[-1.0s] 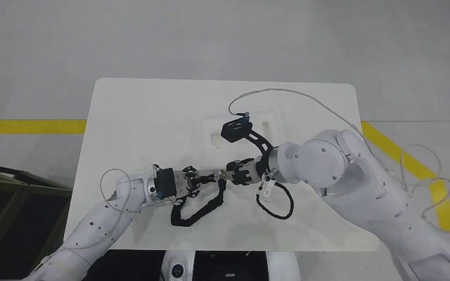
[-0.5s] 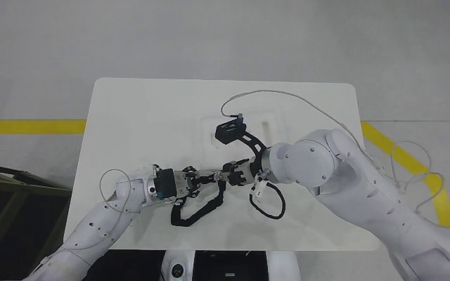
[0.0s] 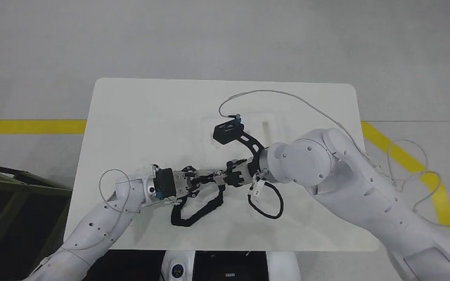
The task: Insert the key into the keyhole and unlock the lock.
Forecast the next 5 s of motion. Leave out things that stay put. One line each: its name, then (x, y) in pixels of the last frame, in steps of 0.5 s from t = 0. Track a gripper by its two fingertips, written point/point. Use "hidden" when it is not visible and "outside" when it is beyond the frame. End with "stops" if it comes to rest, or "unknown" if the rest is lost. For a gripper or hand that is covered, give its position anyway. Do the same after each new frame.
robot's right gripper: (213, 182)/(228, 172) (215, 176)/(232, 157) (230, 190)/(246, 142) (229, 191)/(242, 139) (235, 195)/(232, 141) (231, 191)/(226, 145) (223, 175)/(221, 164) (221, 181)/(220, 173) (217, 176)/(217, 175) (215, 175)/(215, 174) (209, 192)/(217, 167)

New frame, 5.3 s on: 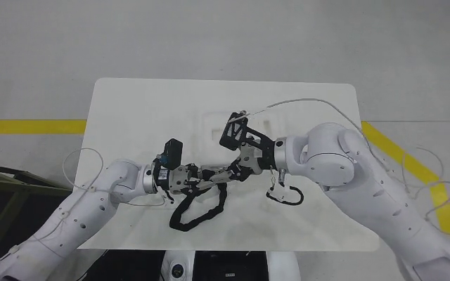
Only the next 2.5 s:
black fabric-covered chain lock: (198, 201) (197, 192) (193, 184) (188, 178) stops
small metal key: (226, 170) (203, 145) (190, 131) (180, 119) (190, 125) (192, 126)
robot's left gripper: (218, 177)/(218, 180) (201, 158)/(202, 161) (169, 134)/(171, 136) (170, 131)/(172, 133) (178, 129)/(184, 137) (153, 104)/(177, 139)
robot's right gripper: (212, 184)/(227, 139) (233, 166)/(255, 122) (274, 138)/(310, 110) (282, 134)/(320, 108) stops

